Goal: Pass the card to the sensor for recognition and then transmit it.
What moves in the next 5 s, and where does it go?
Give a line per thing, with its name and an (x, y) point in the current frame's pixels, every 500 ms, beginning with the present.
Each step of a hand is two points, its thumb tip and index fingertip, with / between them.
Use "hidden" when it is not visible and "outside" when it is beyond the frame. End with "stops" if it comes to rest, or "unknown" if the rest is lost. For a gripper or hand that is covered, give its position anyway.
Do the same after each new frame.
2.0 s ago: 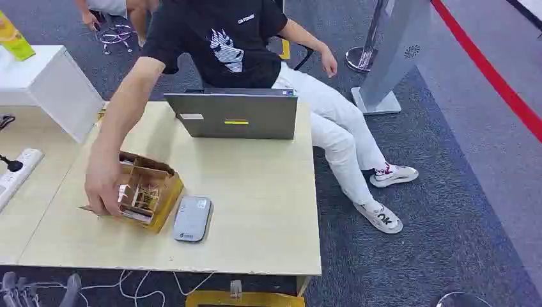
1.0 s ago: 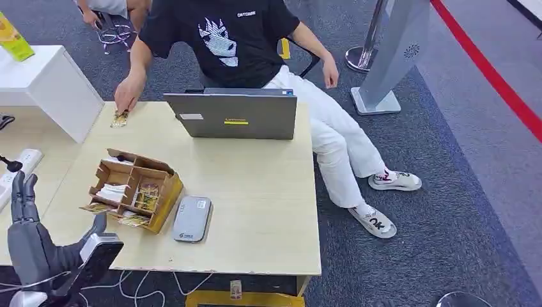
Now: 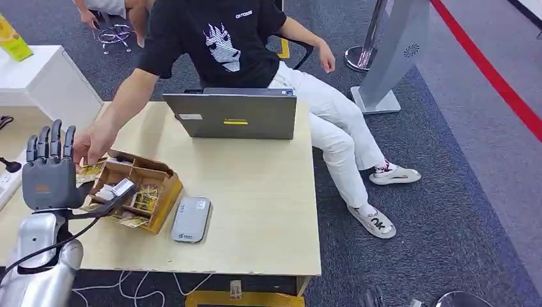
yellow cardboard organizer box: (135, 192) (135, 192) (135, 192) (132, 192) (132, 187) (132, 181) (130, 181) (123, 180) (119, 180) stops
small printed card: (89, 171) (83, 162) (88, 157) (142, 175) (162, 190) (158, 204) (164, 210) (188, 208) (190, 199) (180, 182) (170, 165)
small printed card: (99, 209) (99, 209) (99, 209) (94, 213) (94, 210) (97, 204) (96, 204) (90, 203) stops
left robot hand: (91, 182)/(72, 127) (86, 169)/(76, 143) (92, 159)/(87, 147) (149, 177)/(144, 165) (169, 191)/(165, 179) (165, 206)/(164, 193) (168, 214)/(169, 202) (191, 212)/(193, 200) (195, 203)/(196, 191) (185, 185)/(186, 173) (176, 167)/(175, 155)
human hand on the left: (97, 159)/(90, 165) (85, 153)/(71, 152) (113, 150)/(104, 159) (114, 151)/(108, 162) (111, 147)/(108, 157) (113, 140)/(106, 151) (112, 141)/(100, 152) (108, 141)/(99, 150) (107, 147)/(94, 157) (107, 164)/(97, 174) (107, 181)/(101, 190)

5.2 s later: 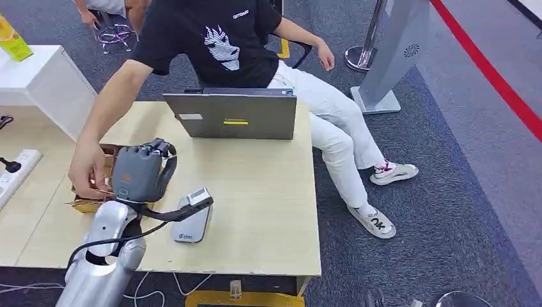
small printed card: (166, 158) (127, 135) (96, 115) (97, 105) (111, 105) (116, 112) (122, 119) stops
left robot hand: (173, 159)/(171, 148) (132, 139)/(127, 128) (100, 122)/(90, 110) (112, 132)/(94, 106) (151, 171)/(126, 119) (147, 192)/(132, 141) (144, 212)/(138, 163) (135, 224)/(132, 175) (124, 228)/(122, 179) stops
human hand on the left: (107, 188)/(102, 197) (101, 147)/(92, 158) (95, 112)/(83, 125) (95, 103)/(86, 117) (116, 103)/(106, 109) (123, 109)/(110, 117) (129, 115)/(115, 125) (131, 116)/(117, 126) (131, 116)/(119, 124) (133, 116)/(124, 126) (134, 114)/(124, 122)
human hand on the right: (322, 66)/(329, 70) (322, 67)/(330, 71) (322, 67)/(330, 72) (321, 69)/(329, 74) (319, 74)/(326, 78) (313, 66)/(319, 71) (306, 59)/(313, 63) (297, 52)/(303, 57) (286, 48)/(292, 53) (286, 51)/(293, 56) (299, 56)/(305, 61)

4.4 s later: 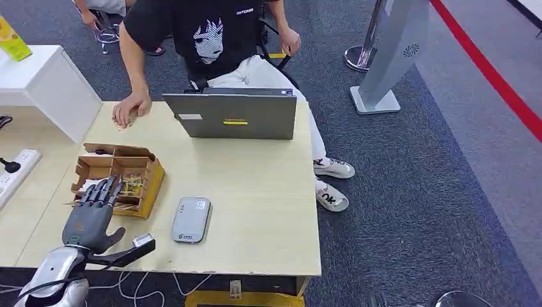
small printed card: (93, 204) (93, 204) (93, 204) (101, 204) (113, 205) (115, 188) (101, 160) (103, 145) (114, 129) (161, 130) (110, 181)
left robot hand: (123, 230)/(121, 181) (123, 229)/(121, 181) (123, 229)/(121, 181) (121, 224)/(119, 186) (117, 216)/(116, 195) (110, 193)/(108, 182) (97, 167)/(93, 156) (95, 162)/(76, 135) (101, 161)/(57, 111) (100, 159)/(47, 109) outside
human hand on the left: (133, 116)/(124, 126) (134, 114)/(124, 123) (134, 112)/(124, 119) (138, 120)/(124, 128) (143, 135)/(123, 146) (144, 142)/(121, 156) (105, 141)/(106, 158) (89, 136)/(98, 151) (105, 127)/(98, 139) (161, 124)/(156, 127) (108, 165)/(108, 174)
human hand on the right: (284, 50)/(290, 55) (296, 55)/(303, 60) (309, 60)/(315, 65) (315, 61)/(321, 67) stops

